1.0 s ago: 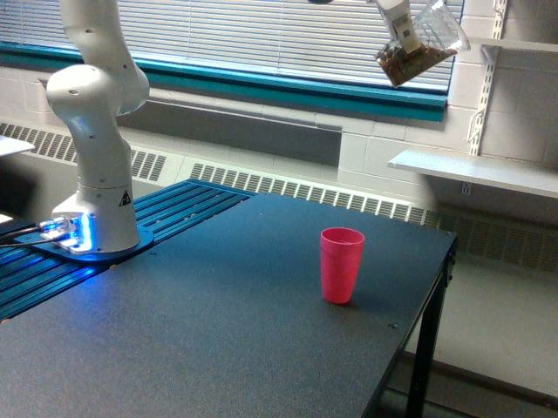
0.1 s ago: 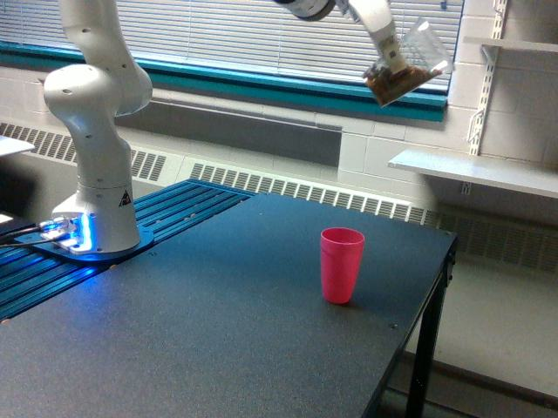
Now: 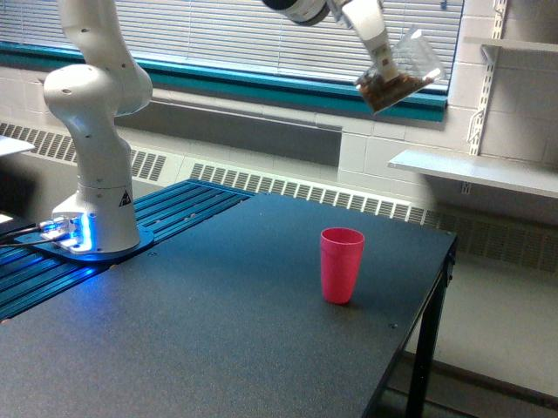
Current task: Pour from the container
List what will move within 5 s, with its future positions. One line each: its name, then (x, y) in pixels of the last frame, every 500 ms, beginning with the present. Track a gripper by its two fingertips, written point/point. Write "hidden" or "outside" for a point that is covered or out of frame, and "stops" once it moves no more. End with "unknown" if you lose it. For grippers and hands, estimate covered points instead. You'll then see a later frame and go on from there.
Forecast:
clear plastic cup of almonds: (399, 71) (370, 98) (335, 129) (311, 147) (295, 163) (293, 172) (300, 179) (301, 181) (301, 184) stops
gripper: (393, 82)/(394, 83) (366, 106)/(366, 106) (333, 137)/(333, 137) (309, 155)/(309, 155) (293, 170)/(293, 170) (291, 177)/(291, 177) (296, 185)/(296, 184) (300, 186)/(300, 186) (298, 187)/(298, 187) (300, 189)/(299, 189) (303, 190)/(302, 190)

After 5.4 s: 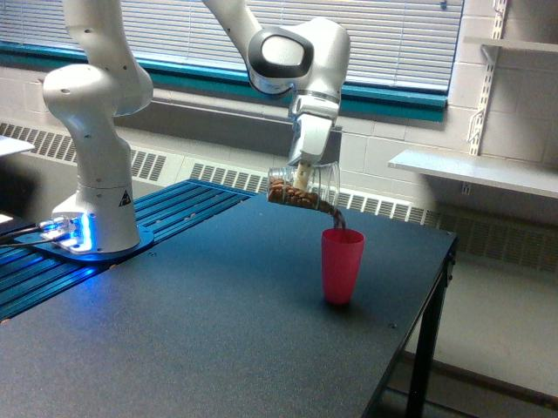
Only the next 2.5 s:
clear plastic cup of almonds: (304, 187) (303, 184) (303, 180) (305, 176) (305, 175) (305, 172)
gripper: (301, 189)/(301, 189) (299, 185)/(299, 186) (299, 181)/(299, 181) (303, 176)/(302, 177) stops

